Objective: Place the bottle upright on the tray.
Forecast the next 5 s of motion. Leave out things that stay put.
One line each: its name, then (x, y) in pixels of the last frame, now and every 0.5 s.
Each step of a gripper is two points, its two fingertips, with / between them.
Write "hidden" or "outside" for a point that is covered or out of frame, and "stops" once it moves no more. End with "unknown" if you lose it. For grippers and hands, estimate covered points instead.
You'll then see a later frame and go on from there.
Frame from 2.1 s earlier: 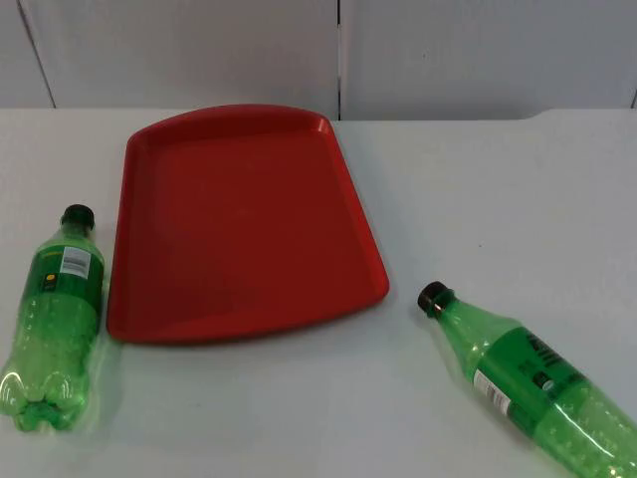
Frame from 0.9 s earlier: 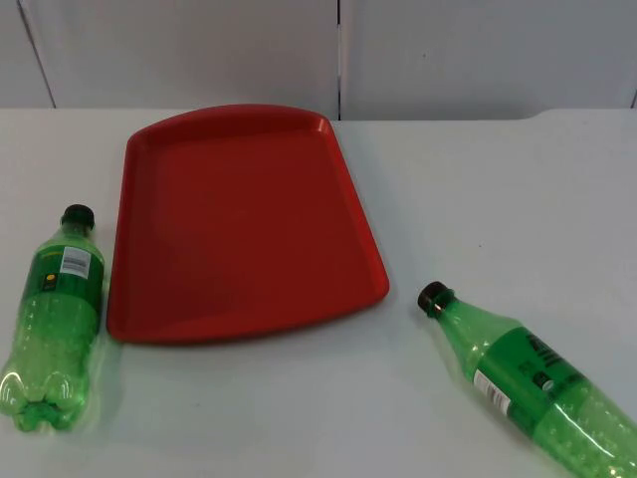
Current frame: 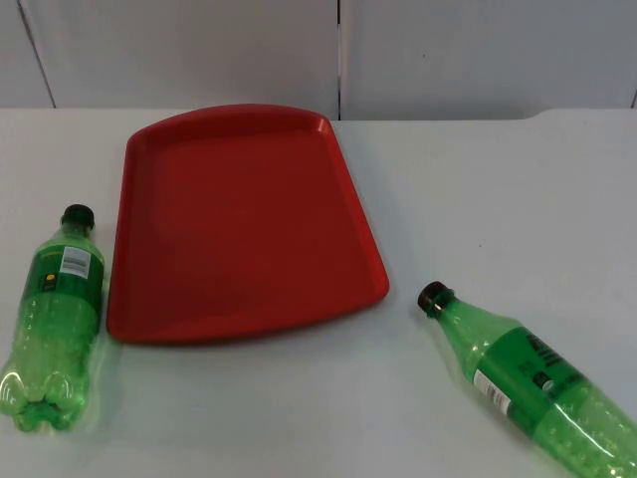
green plastic bottle: (57, 321) (57, 321) (57, 321) (57, 321) (57, 321) (57, 321) (57, 321) (57, 321) (57, 320) (54, 313) (78, 117)
robot's left gripper: outside outside outside/(9, 165) outside/(57, 226) (11, 267)/(100, 251) (29, 281)/(114, 266) (32, 291)/(115, 277) (48, 290)/(101, 281) (48, 289)/(100, 280) (46, 284)/(99, 274) (65, 85)/(114, 69)

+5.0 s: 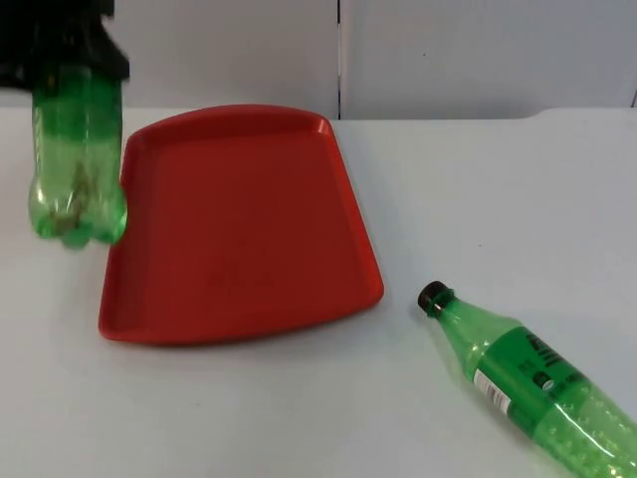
green plastic bottle: (78, 117) (87, 61) (96, 5) hidden hidden hidden (180, 66) (177, 87) (177, 89) stops
robot's left gripper: (65, 85)/(114, 69) outside outside outside outside outside outside (143, 40)/(191, 47) (144, 42)/(192, 48) (145, 71)/(210, 79) (141, 115)/(204, 116)

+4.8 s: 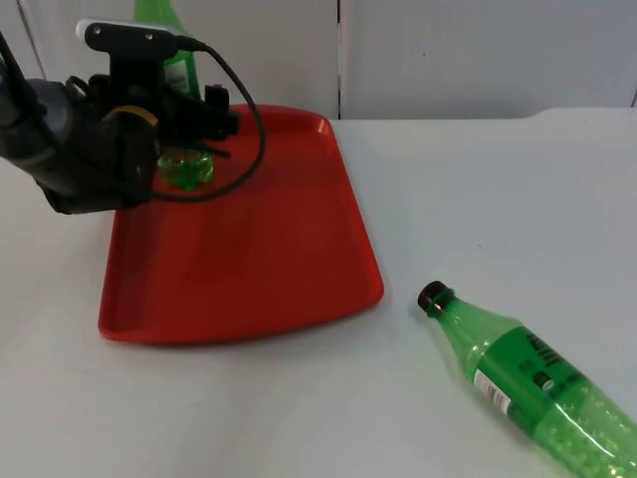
robot's left gripper: (144, 90)/(209, 96) (158, 123)/(221, 125) (169, 140)/(232, 140) (157, 164)/(222, 160) (107, 158)/(182, 152) (84, 52)/(168, 41) outside outside outside outside outside

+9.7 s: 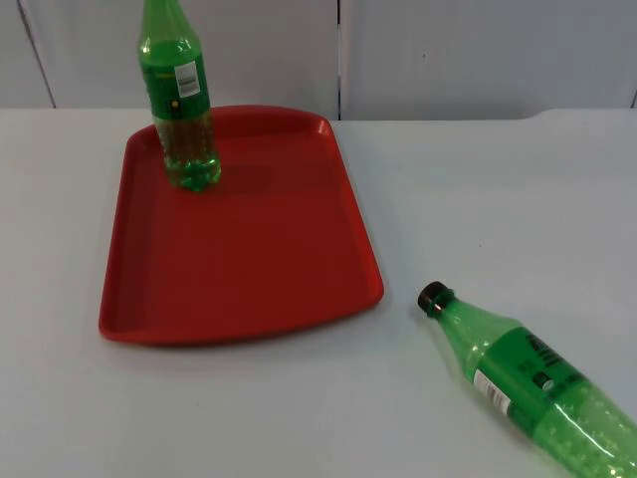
robot's right gripper: outside outside outside (630, 286)/outside (525, 303)/(603, 254) (474, 320)/(545, 269) (481, 378)/(547, 323) (479, 416)/(543, 360) (468, 411)/(530, 358) (482, 399)/(518, 369) (481, 392)/(517, 361)

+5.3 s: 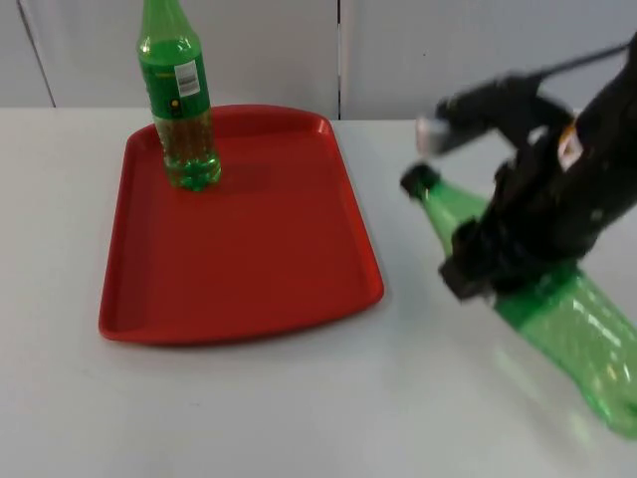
green plastic bottle: (538, 295) (535, 65) (451, 37) (344, 35) (245, 68) (216, 114) (218, 151) (220, 161) (216, 163) stops
robot's right gripper: (467, 289)/(507, 262) outside outside outside outside (164, 90)/(197, 65) (172, 145)/(203, 119) (173, 147)/(203, 121) (167, 152)/(208, 116) (165, 155)/(217, 115) (159, 173)/(209, 126)

